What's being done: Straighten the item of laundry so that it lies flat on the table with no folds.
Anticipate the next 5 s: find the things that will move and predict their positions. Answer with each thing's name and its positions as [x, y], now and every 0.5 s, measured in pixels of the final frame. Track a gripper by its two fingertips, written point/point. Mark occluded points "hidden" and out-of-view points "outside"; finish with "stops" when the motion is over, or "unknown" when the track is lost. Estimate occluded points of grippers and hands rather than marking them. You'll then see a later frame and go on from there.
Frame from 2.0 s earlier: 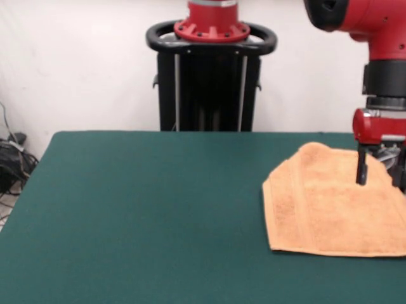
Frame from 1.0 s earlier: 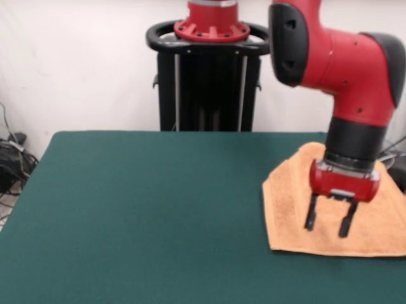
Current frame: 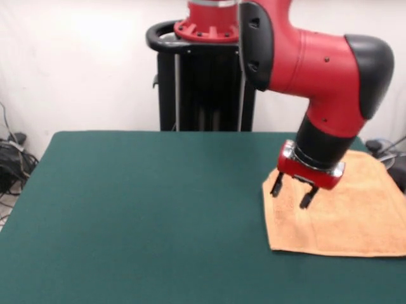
gripper: [300, 205]/[280, 197] [297, 257]/[275, 249] [302, 271]/[279, 263] [313, 255]/[290, 247] [341, 255]/[316, 248] [343, 246]/[318, 240] [333, 240]/[310, 234] [328, 242]/[305, 236] [326, 241]/[313, 238] [322, 241]/[322, 241] [318, 247]/[318, 247]

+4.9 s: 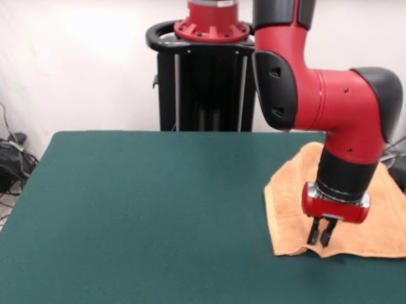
orange towel: [341, 204] [329, 223] [305, 242] [272, 245] [233, 246] [212, 246] [201, 246] [190, 240] [179, 223] [163, 209] [158, 204]
gripper: [320, 246]/[320, 246] [291, 268]/[291, 268] [249, 282]/[249, 282] [198, 279]/[198, 279] [141, 271]/[141, 271] [123, 262]/[123, 262] [115, 254]/[115, 254] [107, 234]/[107, 234] [110, 195]/[110, 195] [97, 180]/[97, 180] [100, 174]/[82, 169]

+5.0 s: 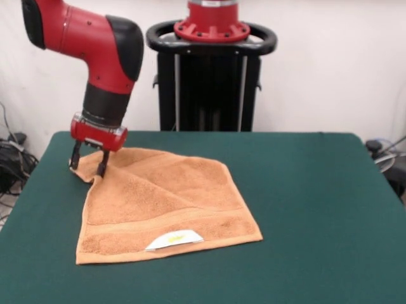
gripper: [99, 175]/[82, 170] [125, 169]/[108, 163] [165, 183]/[147, 178] [186, 203]/[166, 199] [202, 203]/[182, 200] [182, 219]/[161, 214] [177, 240]/[155, 235] [176, 252]/[155, 246] [160, 250]/[139, 244] [145, 248]/[125, 242] [130, 243]/[110, 237]

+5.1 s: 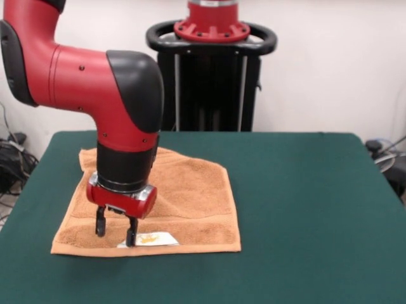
orange towel: [150, 203] [150, 203] [149, 202] [147, 199] [145, 197] [144, 198] [143, 199] [138, 203] [126, 216] [119, 225] [117, 228]
gripper: [130, 243]/[109, 236] [132, 247]/[111, 241] [129, 242]/[108, 236] [122, 232]/[102, 226] [120, 225]/[101, 219] [119, 233]/[98, 228] [118, 234]/[97, 229] [106, 244]/[85, 238] [92, 261]/[69, 253] [82, 273]/[58, 266] [78, 275]/[55, 266]

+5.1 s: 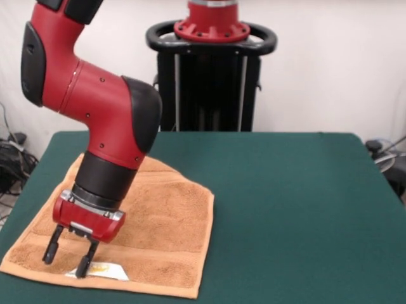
orange towel: [117, 228] [117, 227] [117, 227] [119, 225] [123, 222] stops
gripper: [79, 274]/[56, 265] [98, 259]/[77, 251] [150, 243]/[129, 235] [188, 226]/[169, 219] [212, 205]/[194, 199] [219, 195]/[201, 190] [222, 176]/[203, 171] [221, 173]/[203, 168] [221, 181]/[203, 177] [212, 173]/[195, 169] [185, 155]/[167, 149]

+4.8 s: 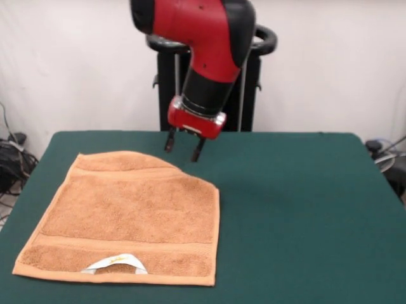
orange towel: [124, 220] [124, 220] [124, 221] [125, 221] [125, 219] [125, 218] [126, 217] [126, 217] [123, 217] [118, 220] [116, 221]
gripper: [191, 158]/[173, 152] [182, 161]/[164, 155] [189, 182]/[172, 178] [187, 188]/[177, 186] [183, 186]/[183, 186] [184, 187]/[184, 187] [185, 186]/[185, 186] [187, 185]/[187, 185] [182, 184]/[182, 184] [163, 191]/[163, 191] [156, 197]/[156, 197]

